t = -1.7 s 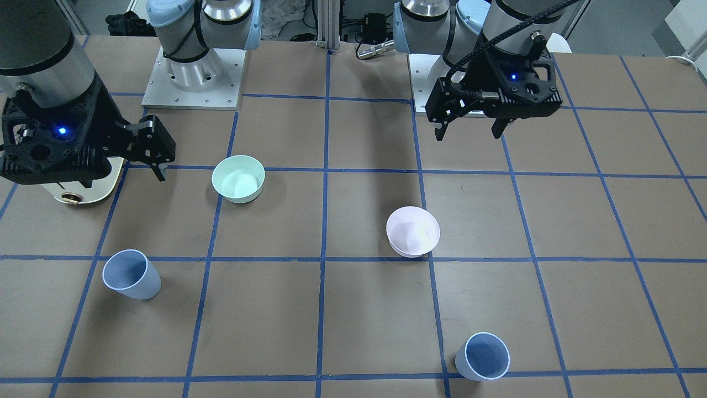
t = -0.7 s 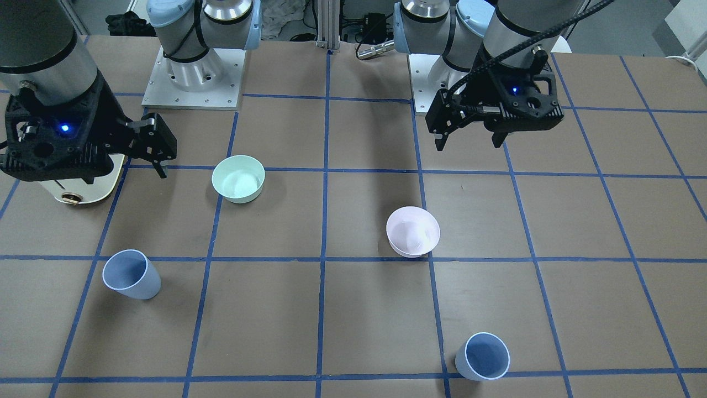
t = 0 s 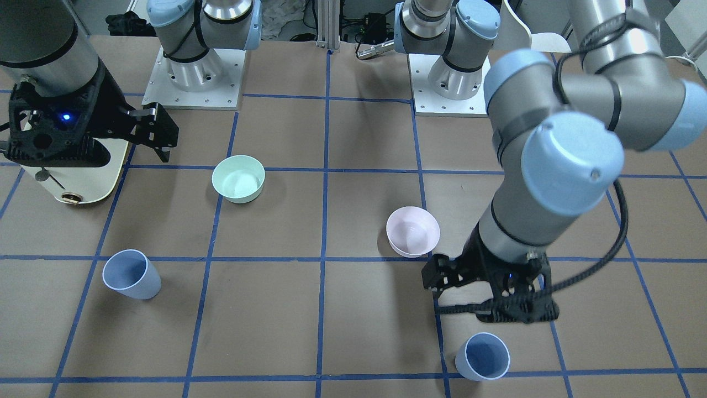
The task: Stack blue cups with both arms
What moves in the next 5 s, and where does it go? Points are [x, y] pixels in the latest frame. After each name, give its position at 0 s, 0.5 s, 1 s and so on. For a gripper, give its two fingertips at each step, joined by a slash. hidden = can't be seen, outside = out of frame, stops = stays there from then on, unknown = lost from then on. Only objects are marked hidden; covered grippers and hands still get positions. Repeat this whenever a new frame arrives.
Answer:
blue cup: [483, 357] [483, 357] [471, 351] [429, 329] [387, 307] [356, 284] [342, 259] [334, 248] [329, 245] stops
robot's left gripper: [491, 291]/[437, 293] [486, 344]/[438, 344] [468, 354]/[448, 354] [441, 351]/[438, 351] [365, 320]/[363, 320] [334, 281]/[332, 282] [323, 257]/[321, 258] [318, 247]/[316, 248] [327, 247]/[306, 252] [360, 226]/[311, 235] [430, 163]/[373, 159]

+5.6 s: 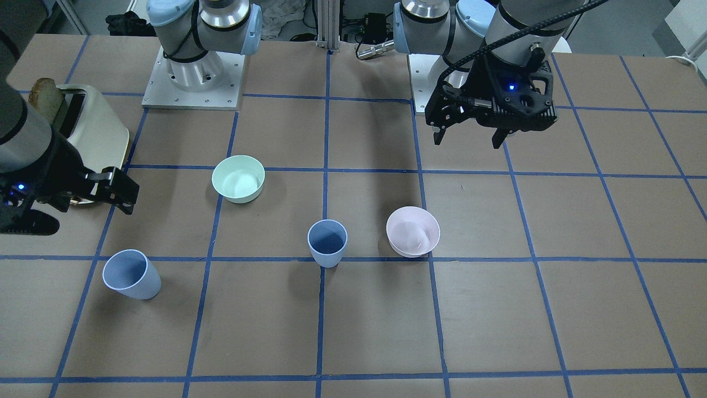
blue cup: [131, 274] [131, 274] [131, 274] [133, 274] [145, 268] [157, 263] [205, 250] [263, 236] [320, 221] [327, 223] [330, 226]
robot's right gripper: [130, 208]/[70, 206] [120, 253]/[67, 251] [133, 265]/[86, 262] [127, 266]/[93, 264] [117, 265]/[114, 264] [127, 259]/[124, 259] [228, 233]/[225, 233] [292, 205]/[289, 205] [304, 206]/[302, 206] [306, 211]/[304, 211] [310, 215]/[308, 215]

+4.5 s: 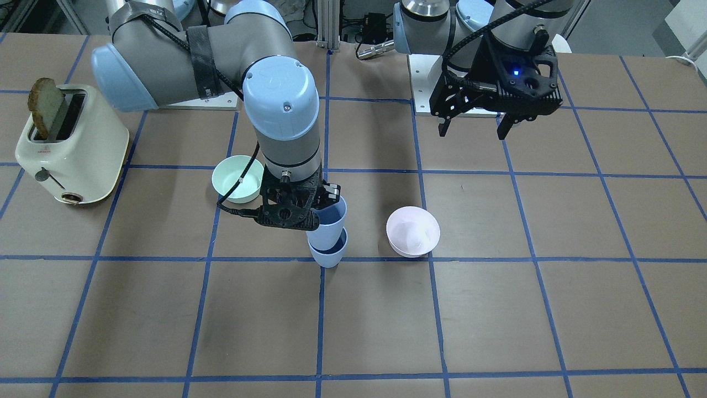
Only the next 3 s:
robot's right gripper: [306, 210]/[303, 210] [310, 215]/[308, 215] [306, 225]/[295, 224] [254, 238]/[203, 231] [171, 169]/[111, 162] [165, 154]/[106, 148] [165, 155]/[106, 148]

